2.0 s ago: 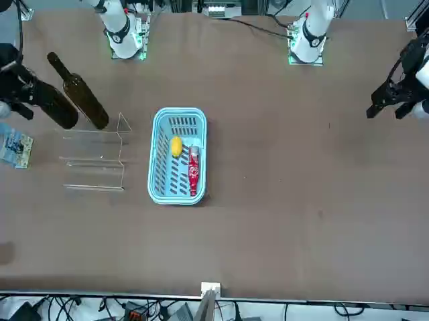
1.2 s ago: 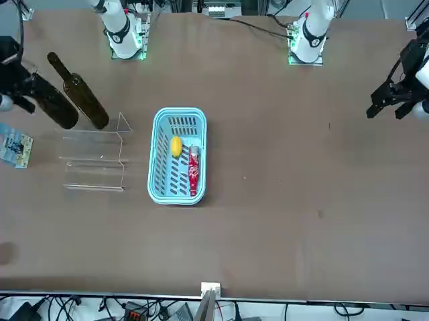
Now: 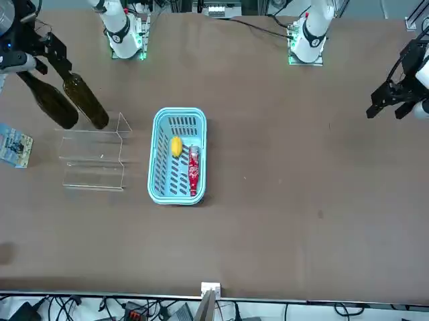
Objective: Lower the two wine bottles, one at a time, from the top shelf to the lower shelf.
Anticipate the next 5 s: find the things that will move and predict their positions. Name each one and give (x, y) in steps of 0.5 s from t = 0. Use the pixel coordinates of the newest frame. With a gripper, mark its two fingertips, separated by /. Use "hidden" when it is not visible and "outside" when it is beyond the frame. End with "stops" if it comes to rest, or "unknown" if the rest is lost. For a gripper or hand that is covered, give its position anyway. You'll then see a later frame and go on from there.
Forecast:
brown square-shouldered wine bottle: (82, 95) (82, 95) (82, 95) (82, 95) (81, 95) (76, 104) (75, 130) (79, 144) (84, 152) (90, 160) (90, 161)
left gripper: (46, 72)/(70, 68) (48, 69)/(70, 66) (49, 68)/(70, 66) (51, 69)/(68, 66) (54, 70)/(66, 67) (48, 76)/(62, 72) (45, 106)/(58, 101) (50, 124)/(62, 118) (58, 135)/(69, 130) (65, 147)/(75, 142) (59, 141)/(73, 137)

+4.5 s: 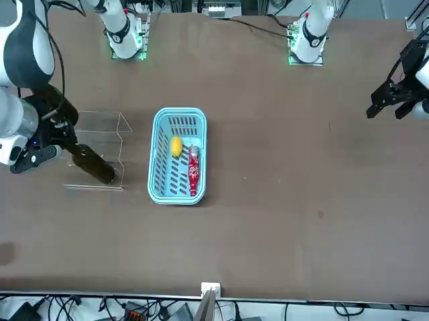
left gripper: (65, 147)/(75, 142) (59, 141)/(73, 137) (52, 135)/(70, 132) (27, 109)/(47, 104) (5, 77)/(24, 72) (0, 70)/(25, 66) (3, 68)/(29, 63) (6, 70)/(31, 64) (8, 72)/(31, 67) (10, 73)/(31, 69) (10, 75)/(29, 70)

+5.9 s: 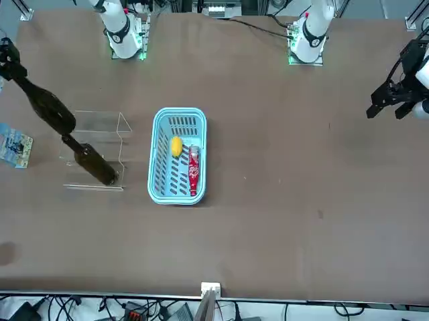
dark slope-shouldered wine bottle: (46, 105) (48, 125) (50, 144) (52, 164) (57, 164) (61, 165) stops
left gripper: (9, 79)/(25, 74) (12, 101)/(27, 96) (15, 124)/(30, 117) (18, 146)/(32, 138) (23, 149)/(37, 141) (29, 152)/(42, 143) (28, 150)/(45, 143) (9, 153)/(34, 138) (1, 122)/(23, 115) (3, 98)/(28, 94) (7, 86)/(37, 82)

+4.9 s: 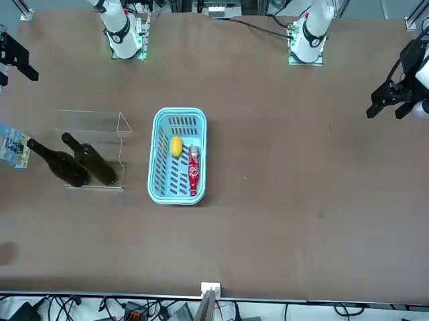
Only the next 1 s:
left gripper: (5, 84)/(36, 80) (11, 93)/(41, 90) (21, 114)/(50, 112)

